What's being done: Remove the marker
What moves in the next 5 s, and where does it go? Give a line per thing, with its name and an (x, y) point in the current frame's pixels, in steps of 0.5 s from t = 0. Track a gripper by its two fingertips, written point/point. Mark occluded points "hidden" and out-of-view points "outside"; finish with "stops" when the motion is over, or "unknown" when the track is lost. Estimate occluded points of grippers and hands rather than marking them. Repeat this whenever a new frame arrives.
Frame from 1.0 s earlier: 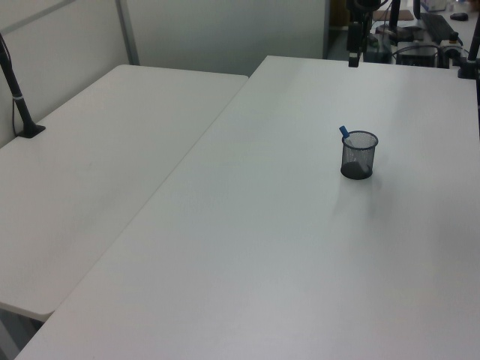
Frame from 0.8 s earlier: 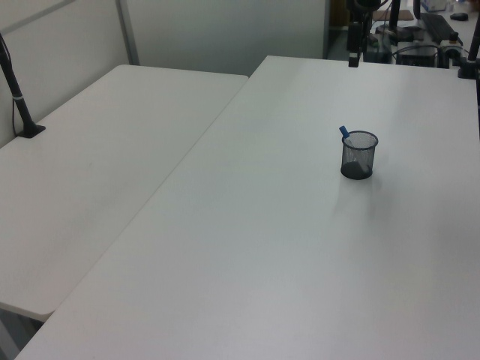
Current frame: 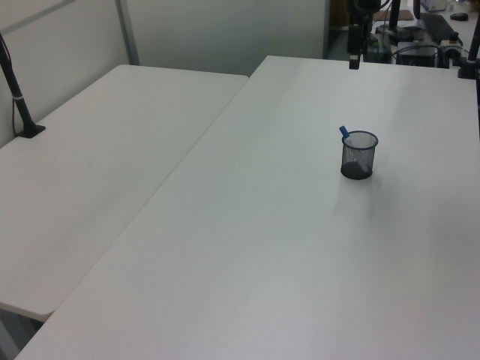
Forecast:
white marker with blue cap: (354, 149) (354, 149) (354, 149) (354, 149) (355, 145) (355, 129) (356, 114) (356, 154) (353, 185) (348, 203) (347, 205)
gripper: (361, 55)/(353, 69) (358, 81)/(351, 97) (352, 109)/(346, 123) (346, 125)/(342, 134) (344, 128)/(342, 132) (342, 106)/(340, 109) (341, 89)/(339, 93) (336, 132)/(335, 136) (334, 167)/(333, 171) (328, 175)/(326, 186) (324, 145)/(317, 167)

